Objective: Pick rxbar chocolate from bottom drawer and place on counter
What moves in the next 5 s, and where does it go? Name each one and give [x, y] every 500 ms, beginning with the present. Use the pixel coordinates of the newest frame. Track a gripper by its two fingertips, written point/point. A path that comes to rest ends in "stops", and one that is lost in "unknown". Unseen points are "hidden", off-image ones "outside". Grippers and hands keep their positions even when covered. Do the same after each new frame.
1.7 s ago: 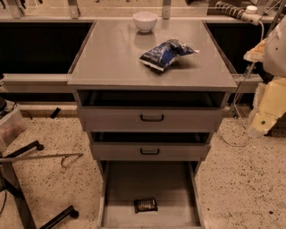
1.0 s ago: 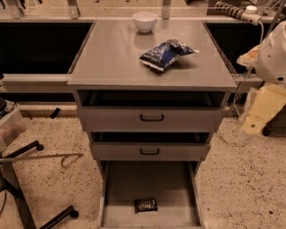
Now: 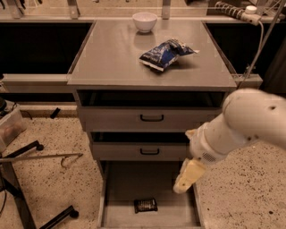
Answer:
robot gripper: [177, 191]/[187, 133] [167, 191]/[181, 138] [163, 195]/[179, 145] [161, 200]/[178, 154] [159, 205]/[177, 163] [157, 204]/[178, 166] [155, 208]/[175, 171] [152, 211]/[172, 176] [149, 214]/[168, 180] [147, 215]/[164, 183] [142, 214]/[159, 183]

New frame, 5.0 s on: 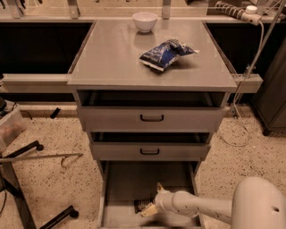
black rxbar chocolate bar: [146, 205] [146, 205] [146, 205] [146, 205] [146, 205] [146, 205] [146, 205] [145, 205] [146, 204] [149, 200] [151, 198]
robot gripper: [142, 214]/[159, 183] [137, 217]/[152, 186] [135, 218]/[150, 187] [136, 217]/[151, 187] [136, 219]/[151, 189] [135, 219]/[149, 191] [136, 213]/[145, 196] [137, 209]/[143, 199] [141, 205]/[143, 201] [146, 201]/[147, 198] [149, 199]/[150, 196]

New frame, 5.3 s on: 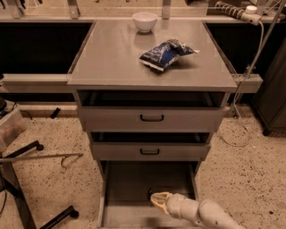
black rxbar chocolate bar: [153, 198] [155, 184] [155, 167] [154, 155] [153, 147] [141, 112] [122, 77] [101, 43] [95, 33] [99, 32] [105, 31]
robot gripper: [151, 199]/[151, 195] [153, 186]/[154, 182] [155, 170]/[155, 166] [153, 159]/[155, 154] [153, 151]/[155, 146] [143, 112]/[144, 106] [126, 71]/[127, 65] [104, 33]/[105, 26] [98, 21]/[99, 14] [101, 21]/[102, 15] [106, 21]/[107, 15]

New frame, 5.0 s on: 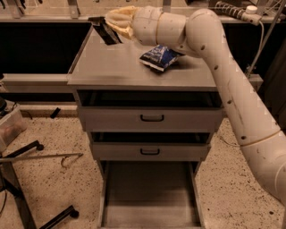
black rxbar chocolate bar: [105, 31] [111, 36] [109, 46] [104, 55] [101, 63] [103, 61] [103, 61] [100, 68] [98, 71] stops
robot gripper: [106, 21]/[107, 15] [110, 26]/[111, 21] [108, 37]/[109, 31] [102, 46]/[104, 41] [99, 54]/[100, 49] [99, 55]/[100, 51] [98, 59]/[99, 54] [95, 66]/[97, 61] [94, 70]/[96, 62] [92, 74]/[97, 59] [91, 78]/[98, 57]

